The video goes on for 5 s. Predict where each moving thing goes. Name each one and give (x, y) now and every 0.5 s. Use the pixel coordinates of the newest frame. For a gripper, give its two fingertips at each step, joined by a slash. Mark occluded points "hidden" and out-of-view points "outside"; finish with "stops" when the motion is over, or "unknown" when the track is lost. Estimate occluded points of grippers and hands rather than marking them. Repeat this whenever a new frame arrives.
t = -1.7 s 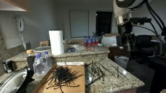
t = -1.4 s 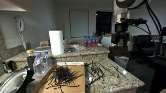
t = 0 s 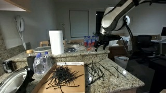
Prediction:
gripper: (104, 50)/(96, 51) (92, 54)/(85, 56) (92, 64)/(85, 66) (98, 67)/(92, 69) (99, 69)/(92, 71) (98, 70)/(91, 71) (97, 69)/(90, 70) (97, 69)/(90, 72) (97, 69)/(90, 71) (95, 70)/(92, 71) (95, 70)/(94, 71)

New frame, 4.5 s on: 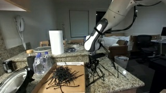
small bundle of black zip ties: (93, 71) (93, 71) (93, 70) (91, 64) (79, 60) (64, 58) (64, 70) (65, 73) stops
curved black zip tie: (95, 80) (98, 81) (100, 83) stops
gripper: (96, 70)/(92, 71) (95, 70)/(94, 71) (95, 70)/(94, 70) (93, 62)/(92, 62) (87, 57)/(86, 57) (67, 55)/(66, 56) (68, 61)/(64, 64) (79, 60)/(70, 65) (90, 61)/(80, 64) (97, 62)/(88, 64) (103, 67)/(95, 68)

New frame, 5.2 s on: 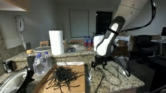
gripper: (103, 69)/(95, 70) (102, 71)/(95, 71) (100, 71)/(97, 71) (98, 72)/(97, 72) (98, 70)/(97, 70) (97, 65)/(97, 65) (94, 60)/(93, 60) (85, 54)/(85, 54) (90, 58)/(85, 59) (102, 63)/(93, 65) (106, 70)/(96, 71)

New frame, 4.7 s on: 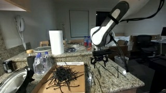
short black zip tie: (97, 68) (97, 68) (97, 68) (97, 68) (97, 68) (95, 65) (93, 61) (88, 58) (75, 58) (66, 64) (66, 68)
gripper: (105, 66)/(95, 68) (106, 72)/(97, 72) (104, 71)/(95, 71) (102, 70)/(95, 70) (98, 70)/(96, 70) (98, 70)/(97, 70) (95, 66)/(95, 66) (89, 58)/(89, 57) (73, 57)/(72, 57) (67, 61)/(63, 61) (70, 59)/(62, 60)

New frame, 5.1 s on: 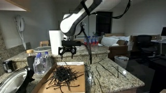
long black zip tie: (107, 70) (107, 70) (107, 70) (107, 70) (107, 70) (107, 70) (106, 70) (105, 69) (102, 68) (93, 58) (74, 55)
gripper: (71, 58)/(62, 59) (84, 55)/(74, 56) (100, 56)/(91, 59) (107, 63)/(99, 65) (109, 68)/(102, 70) (107, 69)/(101, 70) (105, 69)/(102, 69) (105, 69)/(104, 69) (102, 68)/(101, 68) (94, 57)/(93, 57) (75, 55)/(74, 55)

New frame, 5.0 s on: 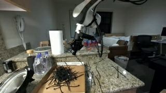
long black zip tie: (74, 55) (64, 59) (54, 64) (53, 64) stops
gripper: (75, 55)/(74, 55) (64, 64)/(63, 64) (67, 64)/(61, 65) (77, 59)/(67, 60) (91, 61)/(82, 63) (96, 67)/(87, 68) (99, 73)/(90, 75) (95, 74)/(86, 74) (95, 74)/(86, 75) (94, 75)/(87, 76) (91, 76)/(89, 76)

